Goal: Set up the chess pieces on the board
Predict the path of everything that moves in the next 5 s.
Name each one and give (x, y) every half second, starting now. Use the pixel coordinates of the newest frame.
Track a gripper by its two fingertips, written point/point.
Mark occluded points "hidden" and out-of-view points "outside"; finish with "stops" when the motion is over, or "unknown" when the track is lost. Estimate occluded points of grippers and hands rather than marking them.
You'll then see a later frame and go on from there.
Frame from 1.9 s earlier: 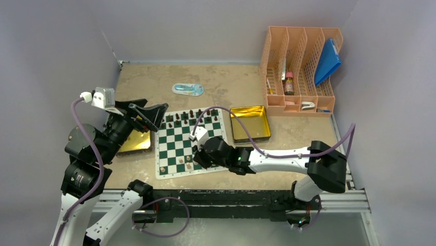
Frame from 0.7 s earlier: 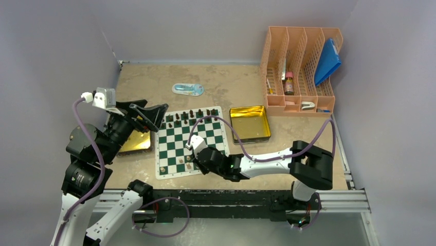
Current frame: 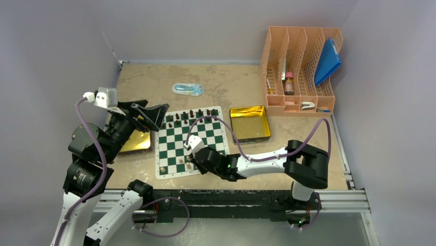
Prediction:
robot's left gripper: (148, 99)/(167, 103) (148, 99)/(168, 103) (151, 101)/(173, 104) (150, 104)/(173, 103) (126, 116)/(141, 102) (114, 133)/(117, 123) (112, 129)/(115, 123) (117, 130)/(120, 126) stops
robot's right gripper: (195, 162)/(196, 160) (194, 162)/(196, 159) (192, 163)/(196, 159) (191, 158)/(195, 154) (197, 151)/(201, 147) (198, 152)/(202, 147) (195, 151)/(198, 146) (193, 152)/(196, 148) (196, 151)/(199, 146) stops

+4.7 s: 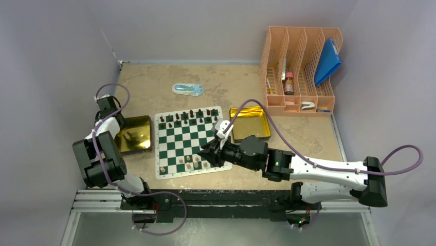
tall light wooden chess piece: (127, 137) (126, 135) (125, 133) (124, 131) (123, 128) (122, 126) (121, 126) hidden hidden hidden hidden
robot's left gripper: (118, 128)/(122, 126) (118, 127)/(121, 126) (118, 125)/(122, 123) (118, 122)/(122, 120) (120, 121)/(121, 120) (120, 119)/(121, 119) (116, 122)/(122, 119) (119, 123)/(124, 120) (122, 125)/(127, 121) (121, 129)/(126, 126) (121, 132)/(125, 129)

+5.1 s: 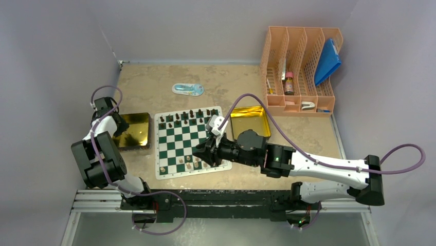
light wooden chess pawn: hidden hidden hidden (131, 122) hidden hidden hidden hidden (170, 158) stops
robot's left gripper: (121, 132)/(125, 129) (122, 133)/(126, 130) (124, 132)/(126, 130) (129, 127)/(131, 126) (136, 108)/(137, 107) (160, 108)/(161, 108) (164, 126)/(166, 125) (171, 140)/(172, 139) (172, 154)/(173, 153) (168, 158)/(170, 157) (169, 158)/(171, 157)
robot's right gripper: (192, 152)/(195, 147) (193, 152)/(196, 146) (196, 150)/(199, 144) (199, 149)/(202, 143) (206, 151)/(210, 145) (209, 151)/(213, 144) stops

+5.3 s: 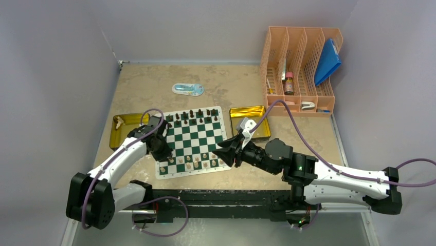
light wooden chess pawn: (171, 160) (170, 160) (170, 161) (170, 161) (170, 161) (170, 160) hidden hidden (156, 164) (157, 165) (158, 167)
robot's left gripper: (169, 159)/(171, 158) (169, 159)/(171, 157) (169, 160)/(171, 159) (168, 160)/(171, 158) (169, 159)/(171, 158) (170, 159)/(172, 158) (170, 159)/(172, 158) (160, 155)/(166, 150) (156, 166)/(158, 161) (154, 171)/(158, 161) (158, 173)/(161, 164)

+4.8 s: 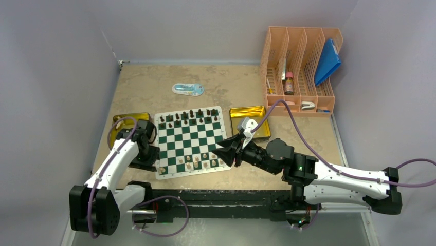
robot's left gripper: (155, 170)/(158, 160) (158, 173)/(160, 164) (158, 173)/(160, 165) (158, 170)/(158, 168) (156, 169)/(156, 168) (155, 160)/(155, 159) (155, 167)/(156, 160) (158, 171)/(161, 161) stops

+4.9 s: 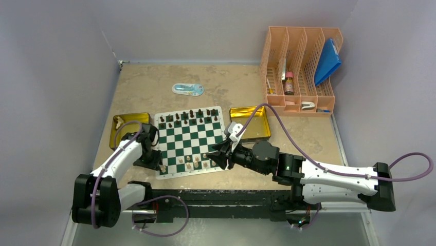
light wooden chess pawn: (164, 167) (164, 167) (162, 151) (168, 134) (177, 132) (178, 132) (187, 136) (190, 137) (192, 137) stops
robot's left gripper: (159, 169)/(161, 165) (160, 167)/(160, 166) (157, 153)/(158, 151) (164, 131)/(165, 130) (177, 127)/(178, 126) (179, 128)/(179, 127) (181, 126)/(186, 124) (188, 127)/(190, 127) (190, 133)/(191, 133) stops
robot's right gripper: (206, 154)/(211, 147) (206, 154)/(211, 147) (205, 153)/(209, 146) (191, 136)/(197, 130) (178, 138)/(183, 133) (179, 133)/(180, 133) (186, 138)/(187, 136) (193, 137)/(193, 135) stops

